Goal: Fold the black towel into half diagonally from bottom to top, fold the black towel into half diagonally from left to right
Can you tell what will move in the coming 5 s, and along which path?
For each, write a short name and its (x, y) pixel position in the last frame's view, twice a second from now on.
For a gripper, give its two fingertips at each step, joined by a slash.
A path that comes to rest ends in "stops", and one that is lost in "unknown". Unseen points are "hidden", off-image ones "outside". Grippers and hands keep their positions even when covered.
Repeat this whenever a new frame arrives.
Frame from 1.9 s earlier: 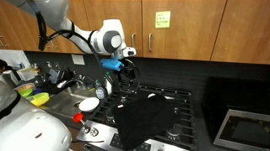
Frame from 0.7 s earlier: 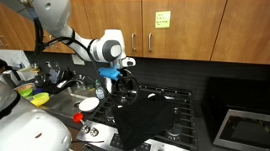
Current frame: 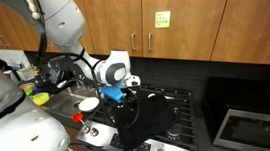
gripper: (132, 113)/(122, 107) (135, 119)/(125, 114) (134, 124)/(124, 119) (135, 131)/(124, 125) (135, 136)/(125, 129) (134, 139)/(124, 131) (132, 141)/(122, 134) (133, 143)/(123, 136) (134, 146)/(124, 139) (132, 146)/(125, 142) (130, 145)/(129, 144)

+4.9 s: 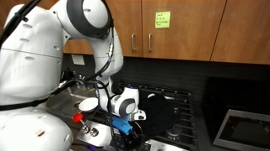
black towel: (142, 119) (142, 119) (143, 117) (143, 115) (144, 113) (144, 112) (145, 111) (145, 109) (145, 108) stops
gripper: (130, 145)/(129, 144) (130, 145)/(130, 145) (129, 138)/(129, 138) (129, 127)/(129, 127) (129, 116)/(129, 116) (128, 107)/(128, 107) (129, 99)/(129, 99) (135, 97)/(134, 97) (137, 93)/(137, 93) (140, 94)/(140, 94) (141, 93)/(141, 93)

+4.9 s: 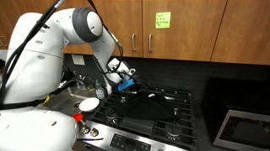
gripper: (141, 93)/(141, 93) (144, 96)/(144, 96) (149, 94)/(149, 94) (155, 93)/(154, 93) (155, 92)/(153, 94) (154, 91)/(151, 94) (154, 87)/(148, 93) (154, 88)/(147, 93) (151, 91)/(143, 96) (147, 92)/(138, 97) (144, 93)/(135, 97)

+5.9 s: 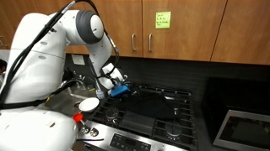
black towel: (147, 106) (147, 106) (147, 106) (147, 106) (147, 106) (147, 106) (149, 106) (150, 106) (152, 106) (153, 106) (156, 106)
gripper: (134, 96)/(125, 100) (128, 97)/(119, 101) (126, 97)/(118, 102) (126, 98)/(118, 103) (126, 100)/(120, 104) (124, 101)/(123, 102) (127, 101)/(127, 102) (137, 99)/(136, 99) (141, 94)/(141, 95) (149, 97)/(148, 97) (155, 100)/(155, 101)

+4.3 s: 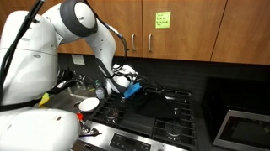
black towel: (153, 106) (155, 106) (157, 106) (159, 107) stops
gripper: (146, 95)/(146, 96) (152, 98)/(151, 99) (163, 103)/(162, 104) (169, 104)/(169, 105) (173, 104)/(173, 104) (174, 103)/(172, 106) (170, 103)/(166, 107) (165, 98)/(158, 105) (161, 99)/(152, 105) (156, 102)/(145, 106) (159, 102)/(148, 106)

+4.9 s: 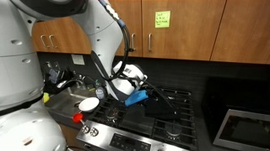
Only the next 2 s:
gripper: (157, 103)/(146, 107) (157, 104)/(147, 108) (152, 100)/(140, 104) (150, 80)/(137, 86) (150, 70)/(136, 75)

